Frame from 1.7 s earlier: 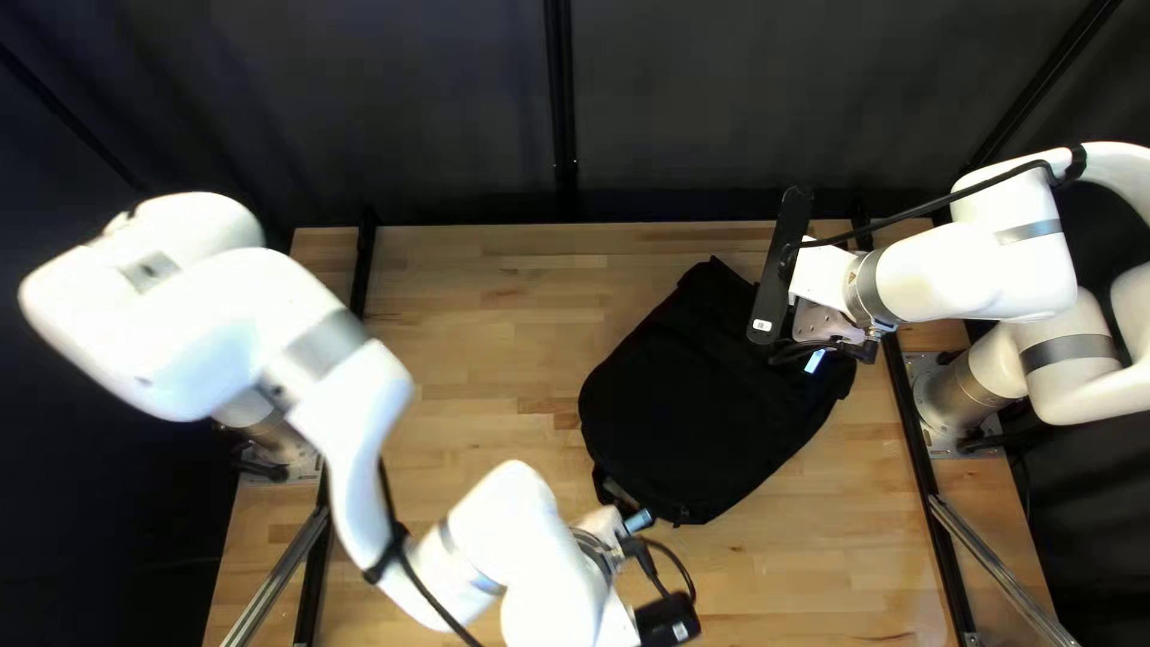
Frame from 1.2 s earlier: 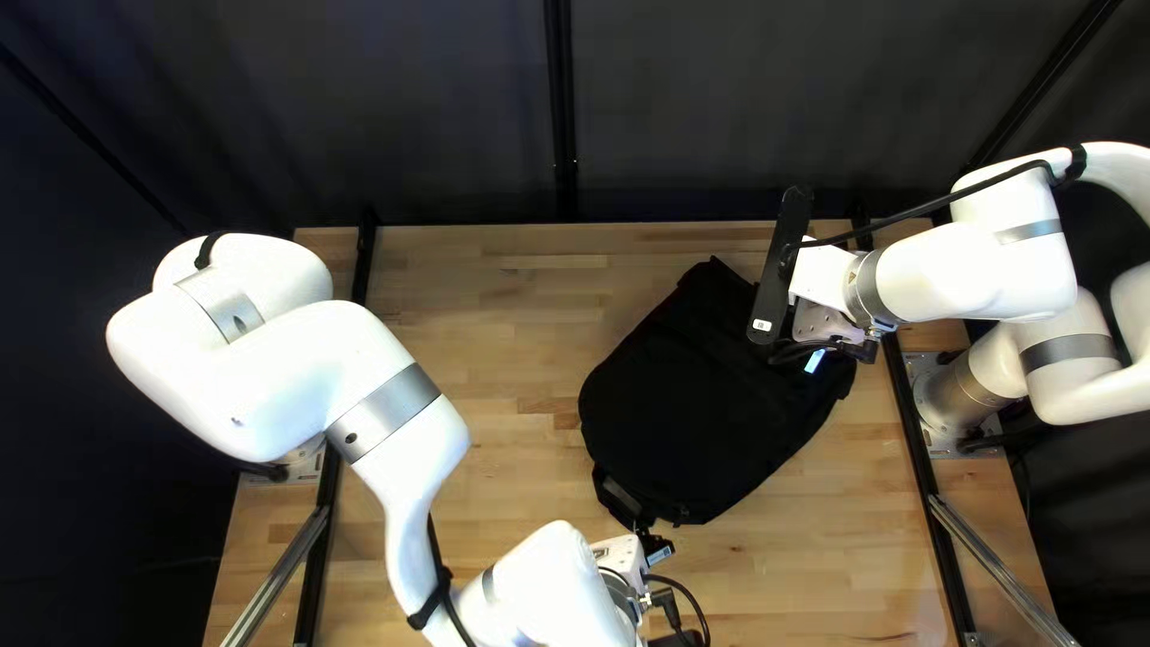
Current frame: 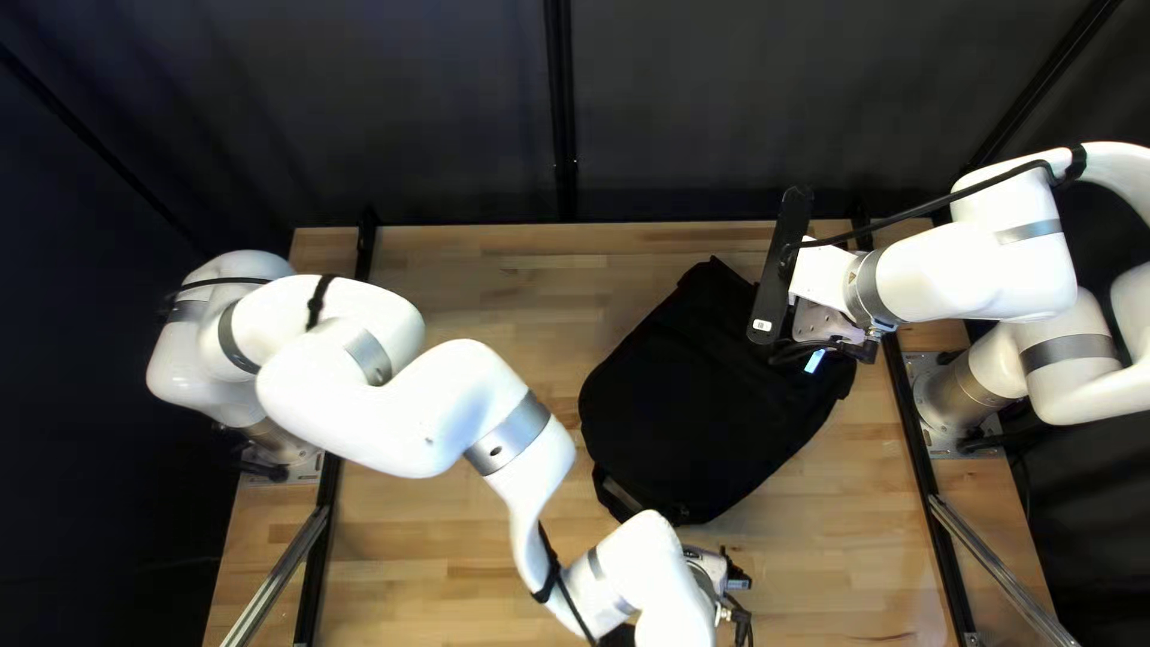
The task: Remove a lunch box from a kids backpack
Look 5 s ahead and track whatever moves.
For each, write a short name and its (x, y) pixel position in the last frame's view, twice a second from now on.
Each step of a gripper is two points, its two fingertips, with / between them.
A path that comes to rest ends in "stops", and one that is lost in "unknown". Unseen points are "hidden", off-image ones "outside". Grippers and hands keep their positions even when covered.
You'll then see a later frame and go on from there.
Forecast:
robot's left gripper: (716, 557)/(655, 542) (699, 527)/(640, 514) (677, 515)/(619, 506) (683, 519)/(624, 510) (663, 509)/(663, 509) (667, 514)/(667, 514) (659, 526)/(659, 526) (658, 533)/(658, 533) (651, 540)/(651, 540) stops
robot's right gripper: (782, 342)/(798, 278) (782, 342)/(798, 278) (782, 342)/(798, 278) (782, 342)/(798, 278) (782, 342)/(798, 278) (782, 342)/(798, 278) (782, 342)/(798, 278) (767, 366)/(773, 301) (779, 443)/(765, 379) (779, 449)/(763, 385) (776, 505)/(753, 446)

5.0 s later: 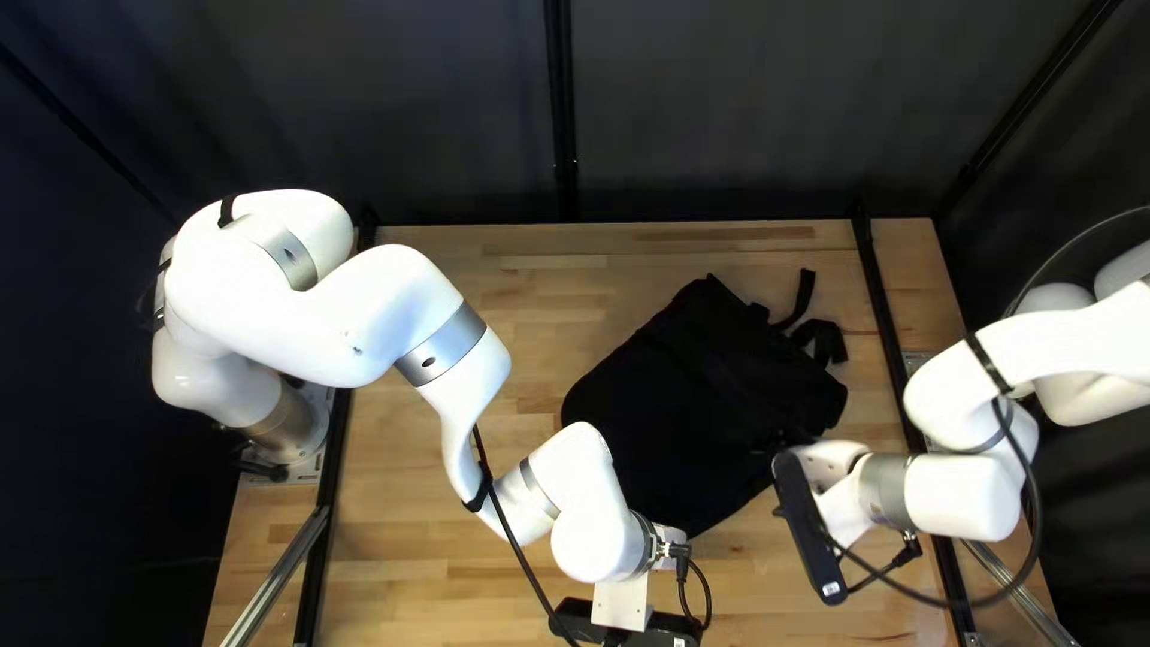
robot's left gripper: (657, 547)/(657, 547) (658, 548)/(658, 548) (658, 546)/(658, 546) (645, 526)/(645, 526) (636, 520)/(636, 520) (658, 526)/(597, 517) (622, 528)/(622, 528) (614, 528)/(614, 528) (641, 547)/(581, 530) (650, 549)/(591, 537) (613, 524)/(613, 524)
robot's right gripper: (777, 503)/(754, 444) (743, 513)/(710, 466) (716, 487)/(716, 487) (722, 491)/(722, 491) (730, 497)/(730, 497) stops

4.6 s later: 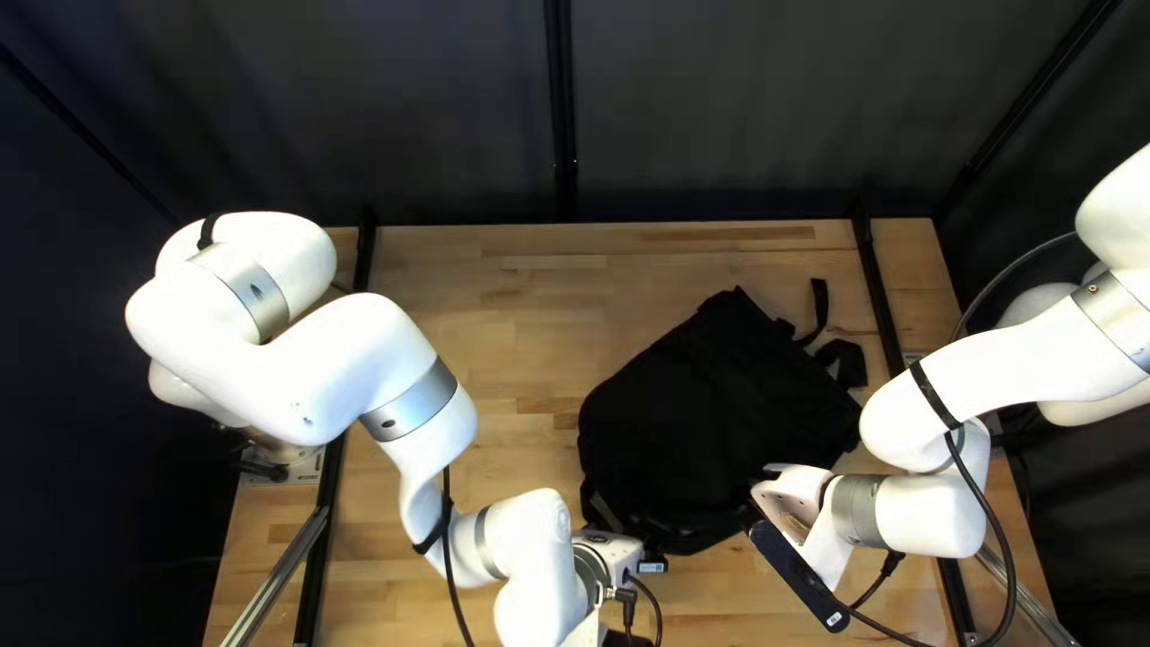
robot's left gripper: (649, 544)/(590, 533) (613, 525)/(613, 525) (616, 522)/(616, 522) (612, 521)/(612, 521) (633, 528)/(573, 518) (660, 548)/(599, 532) (665, 533)/(606, 518) (660, 542)/(611, 526) (666, 543)/(609, 524) (674, 541)/(622, 524) (675, 539)/(627, 523)
robot's right gripper: (734, 499)/(734, 499) (733, 498)/(733, 498) (737, 500)/(737, 500) (736, 501)/(736, 501) (736, 502)/(736, 502) (737, 502)/(737, 502) (741, 503)/(741, 503) (748, 495)/(748, 495) (765, 484)/(765, 484) stops

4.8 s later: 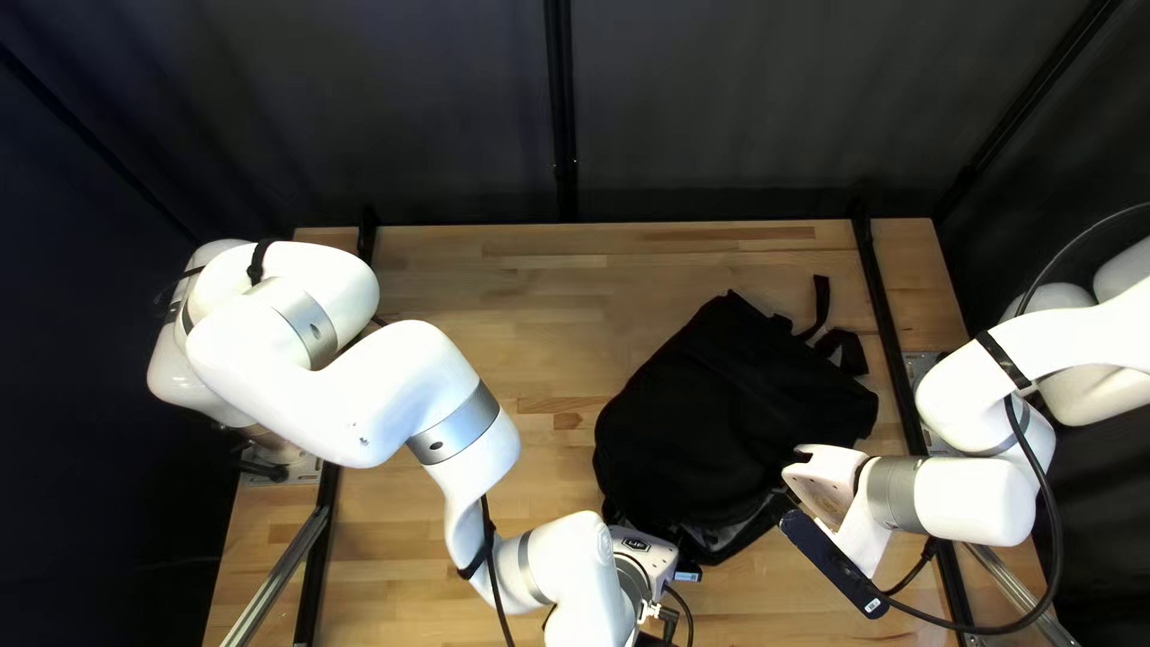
black backpack: (730, 426) (730, 426) (729, 427) (726, 429) (726, 431) (727, 434) (728, 437) (728, 439) (728, 442) (732, 448) (735, 451)
robot's left gripper: (673, 540)/(625, 524) (649, 524)/(649, 524) (655, 516)/(655, 516) (635, 517)/(635, 517) (620, 506)/(620, 506) (616, 493)/(616, 493) (604, 474)/(604, 474) (594, 460)/(594, 460) (585, 442)/(585, 442) (582, 428)/(582, 428) (581, 408)/(581, 408)
robot's right gripper: (765, 477)/(765, 477) (767, 479)/(767, 479) (755, 479)/(755, 479) (743, 474)/(743, 474) (751, 478)/(751, 478) (747, 483)/(747, 483) (742, 488)/(742, 488) (737, 491)/(737, 491) (721, 501)/(721, 501) (708, 512)/(708, 512) (707, 514)/(707, 514)

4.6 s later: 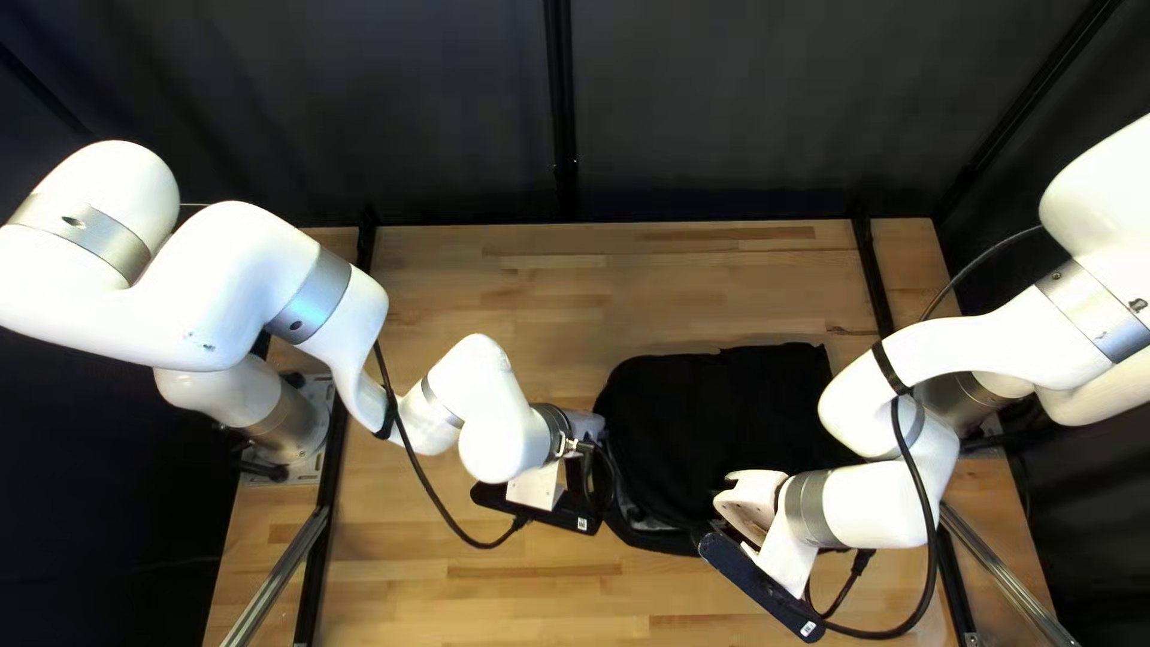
black backpack: (733, 449) (735, 451) (737, 454) (734, 457) (719, 468) (716, 473) stops
robot's left gripper: (582, 423)/(582, 423) (584, 405)/(584, 405) (593, 395)/(593, 395) (583, 416)/(583, 416) (554, 462)/(554, 462) (555, 489)/(555, 489) (564, 494)/(564, 494) (553, 502)/(553, 502) (551, 508)/(551, 508) (552, 511)/(552, 511) (540, 490)/(540, 490)
robot's right gripper: (708, 512)/(708, 512) (706, 514)/(706, 514) (708, 517)/(699, 510) (730, 535)/(683, 488) (725, 558)/(689, 507) (723, 568)/(693, 517) (726, 595)/(702, 550) (709, 606)/(689, 566) (684, 591)/(664, 543) (673, 562)/(673, 562) (676, 560)/(676, 560)

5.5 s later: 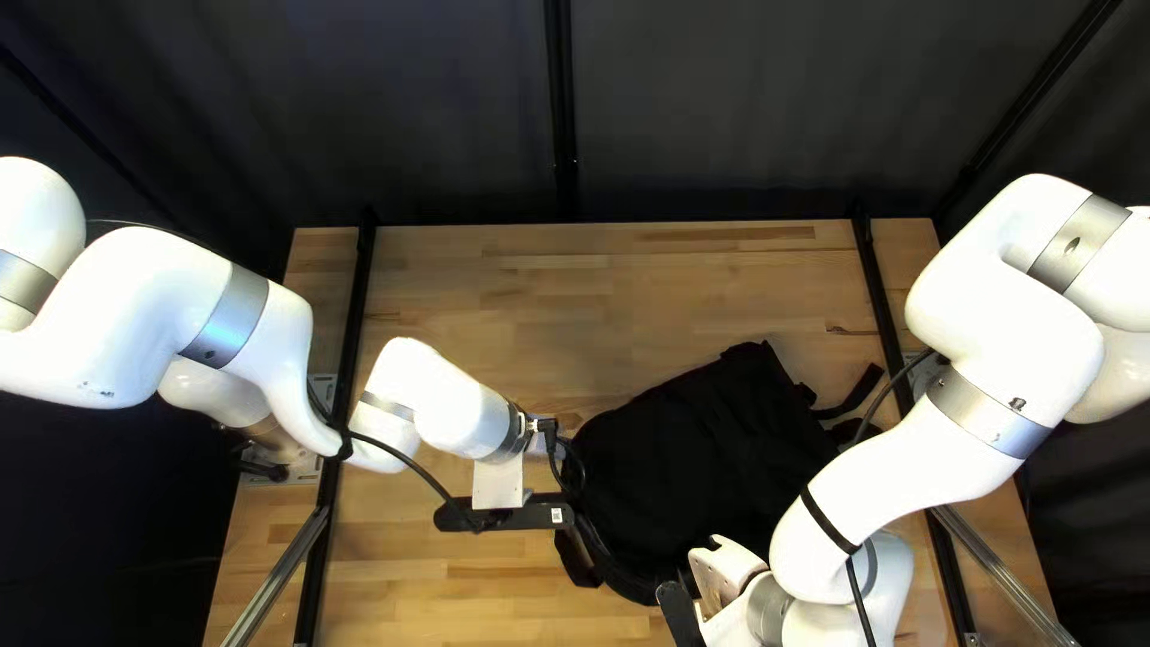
black backpack: (712, 474) (716, 472) (724, 467) (718, 450) (708, 423) (704, 397) (703, 388) (703, 388) (702, 389) (699, 397) (699, 411)
robot's left gripper: (546, 456)/(546, 456) (559, 437)/(559, 437) (572, 413)/(572, 413) (562, 417)/(562, 417) (548, 439)/(548, 439) (559, 460)/(559, 460) (562, 464)/(562, 464) (565, 466)/(565, 466) (566, 464)/(566, 464) (568, 440)/(568, 440) (573, 424)/(573, 424)
robot's right gripper: (680, 560)/(680, 560) (685, 557)/(685, 557) (688, 552)/(688, 552) (706, 527)/(706, 527) (729, 489)/(729, 489) (778, 464)/(737, 419) (784, 485)/(744, 436) (733, 525)/(698, 473) (683, 491)/(683, 491) (685, 511)/(685, 511) (680, 531)/(680, 531)

